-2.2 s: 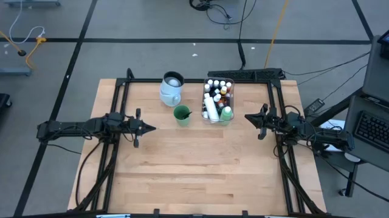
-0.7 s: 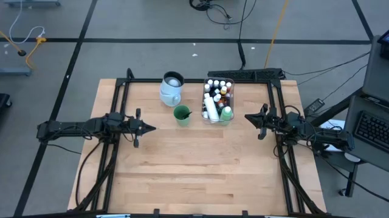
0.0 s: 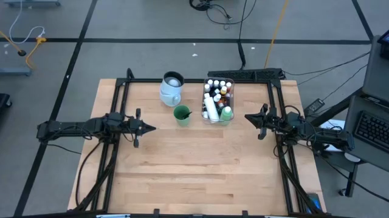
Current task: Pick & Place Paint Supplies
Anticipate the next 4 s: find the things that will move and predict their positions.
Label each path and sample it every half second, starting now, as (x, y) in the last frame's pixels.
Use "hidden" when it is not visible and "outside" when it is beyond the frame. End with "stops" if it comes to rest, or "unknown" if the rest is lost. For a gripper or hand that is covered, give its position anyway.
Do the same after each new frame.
black handheld device: (313, 208) (311, 202) (310, 198) stops

